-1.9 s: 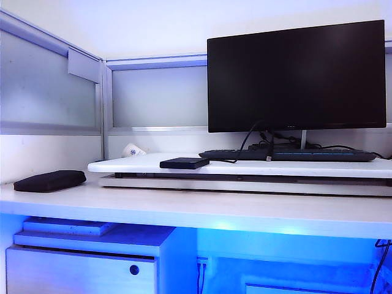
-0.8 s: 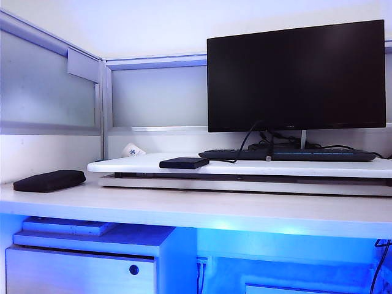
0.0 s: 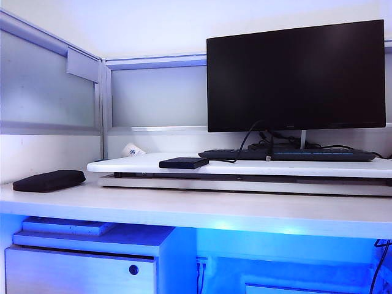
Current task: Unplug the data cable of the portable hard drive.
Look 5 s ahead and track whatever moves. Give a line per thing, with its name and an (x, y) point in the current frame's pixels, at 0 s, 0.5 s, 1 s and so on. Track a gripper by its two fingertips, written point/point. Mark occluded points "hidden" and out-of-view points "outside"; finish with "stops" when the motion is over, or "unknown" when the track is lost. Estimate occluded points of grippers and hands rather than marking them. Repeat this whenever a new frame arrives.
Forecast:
black portable hard drive: (184, 163) (184, 163) (184, 163) (184, 163) (184, 163) (184, 163) (184, 163) (184, 163) (185, 161) (188, 152) (197, 119)
robot's left gripper: outside outside (96, 70)/(104, 13) (132, 113)/(139, 67) (150, 146)/(159, 105) (153, 168)/(163, 129) (167, 169)/(176, 132) (178, 177)/(187, 141) (183, 169)/(188, 152) (187, 157)/(188, 153) (193, 124)/(193, 120)
robot's right gripper: outside outside outside outside/(370, 4) outside/(324, 21) (277, 27)/(308, 52) (275, 40)/(306, 61) (269, 49)/(299, 70) (269, 50)/(299, 70) (267, 50)/(296, 70) (264, 47)/(292, 69)

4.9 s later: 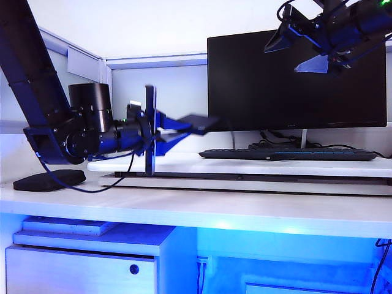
black portable hard drive: (194, 124) (209, 97) (223, 76) (229, 69) (229, 69) (234, 69) (233, 70) (235, 71) (236, 72) (236, 72) (218, 96)
black USB data cable: (246, 145) (265, 129) (283, 116) (291, 112) (279, 111) (287, 103) (327, 82) (340, 87) (337, 122) (337, 151) (337, 154)
robot's left gripper: (192, 132)/(192, 128) (199, 105)/(199, 101) (217, 80)/(217, 76) (220, 79)/(220, 75) (219, 78)/(219, 74) (221, 78)/(221, 74) (225, 78)/(225, 73) (223, 80)/(222, 76) (223, 81)/(223, 77) (223, 81)/(222, 77) (211, 102)/(212, 98)
robot's right gripper: (264, 47)/(293, 68) (245, 39)/(270, 63) (237, 44)/(262, 68) (243, 46)/(258, 61) (249, 50)/(251, 52) (260, 51)/(262, 52) (305, 21)/(306, 22) (322, 32)/(324, 33) (313, 89)/(324, 93) (318, 131)/(346, 127) (323, 142)/(355, 135)

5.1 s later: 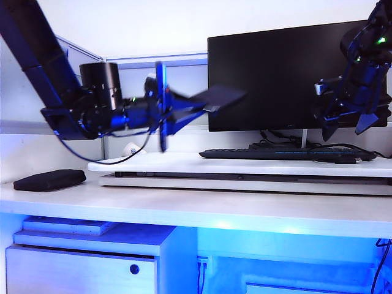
black portable hard drive: (215, 99) (171, 142) (156, 145) (159, 152) (166, 158) stops
robot's left gripper: (206, 108)/(207, 104) (168, 145)/(170, 143) (145, 148)/(147, 147) (129, 152)/(158, 153) (131, 159)/(159, 159) (150, 103)/(152, 103) (136, 8)/(137, 8) outside outside outside outside
robot's right gripper: (323, 141)/(356, 135) (311, 137)/(345, 135) (304, 134)/(337, 136) (298, 123)/(330, 127) (289, 111)/(319, 118) (303, 82)/(305, 82) outside outside outside outside outside

